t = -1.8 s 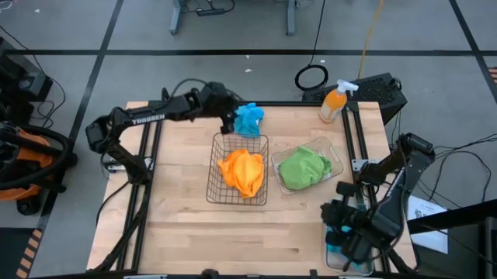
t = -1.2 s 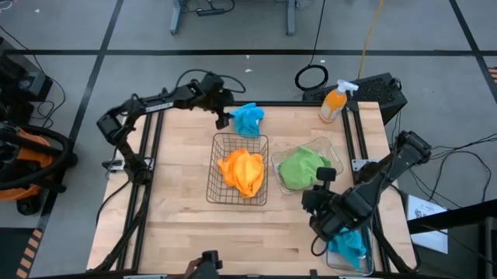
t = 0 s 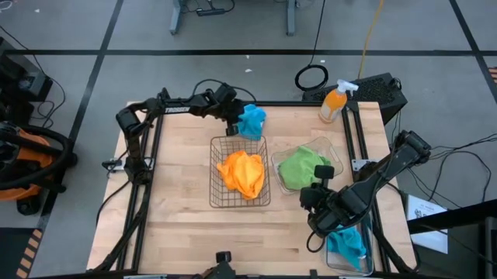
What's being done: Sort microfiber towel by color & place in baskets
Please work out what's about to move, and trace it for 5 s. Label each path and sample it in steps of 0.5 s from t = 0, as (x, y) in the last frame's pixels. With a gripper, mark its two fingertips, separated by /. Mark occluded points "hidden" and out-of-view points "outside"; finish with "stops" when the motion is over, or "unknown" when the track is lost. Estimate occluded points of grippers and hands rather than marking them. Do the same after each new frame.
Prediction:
blue microfiber towel: (251, 122) (252, 115) (260, 123) (266, 172) (262, 196) (259, 200) (256, 199) (279, 210) (307, 233) (332, 244) (339, 239)
robot's left gripper: (241, 120)/(241, 121) (243, 108)/(243, 108) (250, 116)/(250, 117) (259, 158)/(258, 159) (256, 184)/(255, 184) (254, 193)/(253, 194) (257, 191)/(257, 192) (245, 191)/(241, 208) (237, 208)/(233, 226) (240, 187)/(240, 203) (240, 179)/(241, 195)
robot's right gripper: (306, 188)/(306, 188) (302, 179)/(302, 179) (280, 177)/(280, 176) (277, 185)/(280, 169) (276, 206)/(278, 185) (266, 215)/(265, 194) (259, 206)/(259, 205) (282, 210)/(282, 210) (312, 231)/(311, 231) (344, 255)/(344, 255) (351, 239)/(351, 238)

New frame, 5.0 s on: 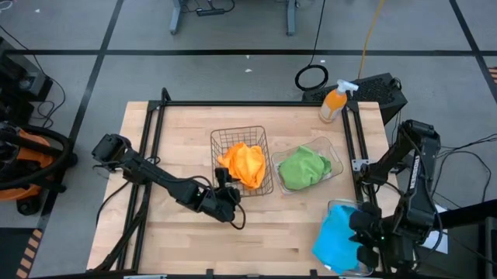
blue microfiber towel: (339, 239) (353, 233) (347, 234) stops
robot's left gripper: (240, 179)/(241, 195) (242, 180)/(244, 196) (244, 181)/(246, 197) (245, 184)/(246, 200) (245, 186)/(245, 202) (246, 187)/(246, 204) (249, 188)/(249, 204) (257, 189)/(256, 206) (272, 181)/(270, 195) (274, 159)/(274, 163) (269, 158)/(269, 160)
robot's right gripper: (351, 239)/(351, 238) (373, 228)/(373, 228) (363, 228)/(363, 227) (359, 232)/(362, 225) (361, 238)/(365, 228) (355, 227)/(355, 227) (350, 231)/(350, 231) (336, 212)/(336, 212) (327, 168)/(327, 168) (315, 174)/(315, 174) (304, 170)/(304, 170)

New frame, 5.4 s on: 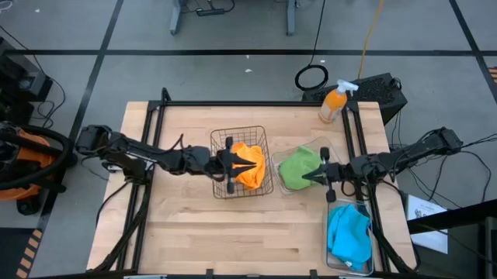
robot's left gripper: (256, 164)/(256, 166) (245, 168)/(245, 170) (244, 170)/(244, 172) (231, 162)/(231, 164) (215, 163)/(216, 165) (207, 167)/(207, 169) (203, 166)/(203, 168) (199, 163)/(199, 164) (195, 161)/(195, 163) (194, 160)/(194, 162) (195, 156)/(195, 158)
robot's right gripper: (302, 176)/(302, 176) (303, 182)/(303, 181) (303, 184)/(303, 184) (307, 186)/(307, 186) (315, 186)/(315, 186) (314, 182)/(314, 182) (314, 182)/(314, 182) (314, 174)/(314, 174) (313, 173)/(313, 173) (312, 167)/(312, 167) (312, 167)/(312, 167)

